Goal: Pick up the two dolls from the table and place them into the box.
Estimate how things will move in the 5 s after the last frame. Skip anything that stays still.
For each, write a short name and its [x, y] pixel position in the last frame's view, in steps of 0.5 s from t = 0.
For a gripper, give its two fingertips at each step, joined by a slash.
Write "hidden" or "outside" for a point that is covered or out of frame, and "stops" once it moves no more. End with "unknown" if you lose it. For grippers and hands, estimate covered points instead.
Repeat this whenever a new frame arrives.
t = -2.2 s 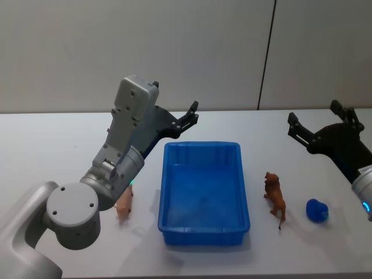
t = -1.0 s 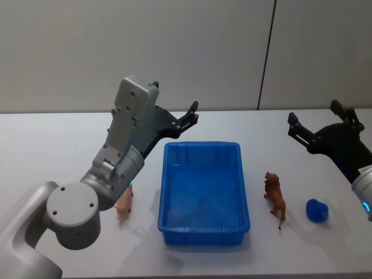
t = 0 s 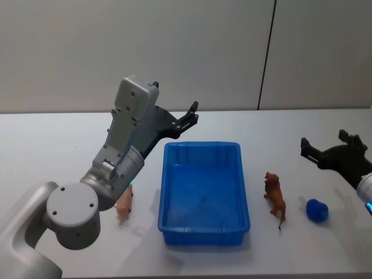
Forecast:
blue toy duck: [317, 210] [317, 210] [317, 210] [317, 210] [316, 209] [310, 197] [288, 182] [259, 171] [229, 159] [202, 201] [181, 201]
robot's right gripper: [305, 143]/[341, 135] [305, 164]/[339, 156] [304, 190]/[335, 180] [305, 207]/[334, 198] [307, 211]/[324, 205] [302, 199]/[316, 194] [294, 171]/[304, 166] [269, 148]/[277, 143] [222, 156]/[233, 145] [204, 167]/[224, 145] [222, 167]/[247, 148]

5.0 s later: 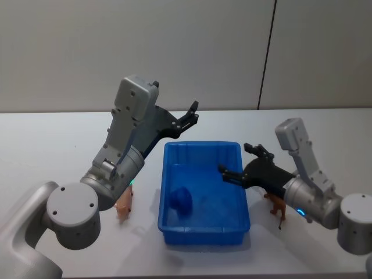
blue toy duck: [181, 201] [181, 201] [181, 201] [181, 201] [181, 201] [181, 201] [181, 201] [181, 201] [181, 201] [183, 180] [186, 174]
brown toy lion: [275, 196] [275, 196] [275, 196] [275, 196] [275, 196] [275, 192] [274, 183] [263, 161] [234, 151] [207, 186] [203, 200]
robot's right gripper: [222, 167]/[247, 148] [253, 178]/[281, 163] [270, 192]/[300, 180] [267, 200]/[296, 190] [264, 203]/[289, 196] [272, 207]/[284, 204] [272, 197]/[280, 195] [263, 174]/[271, 170] [236, 157]/[243, 152] [210, 161]/[229, 145] [223, 158]/[251, 140]

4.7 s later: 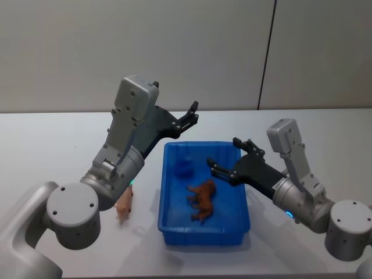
blue toy duck: [184, 167] [187, 178] [183, 178] [185, 182] stops
pink toy pig: [124, 199] [124, 199] [124, 199] [124, 199] [124, 199] [124, 199] [124, 199] [124, 199] [124, 198] [120, 196] [121, 179]
robot's left gripper: [155, 85]/[192, 104] [155, 85]/[192, 104] [152, 87]/[190, 105] [135, 103]/[172, 116] [117, 129]/[154, 136] [107, 159]/[143, 163] [103, 183]/[138, 187] [101, 192]/[134, 197] [102, 193]/[130, 199] [109, 197]/[122, 200] [111, 182]/[123, 185]
robot's right gripper: [211, 161]/[235, 142] [234, 156]/[264, 139] [263, 152]/[296, 140] [273, 152]/[307, 140] [276, 152]/[311, 141] stops

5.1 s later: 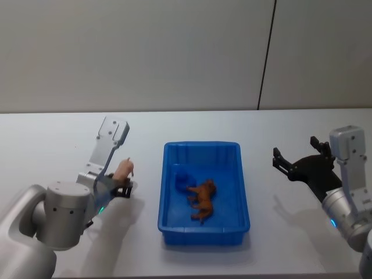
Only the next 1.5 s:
blue toy duck: [185, 182] [188, 180] [191, 178] [193, 176]
pink toy pig: [121, 176] [154, 175] [187, 173] [213, 173]
robot's left gripper: [112, 177]/[124, 181] [129, 147]/[142, 152] [157, 132]/[169, 139] [183, 124]/[205, 141]

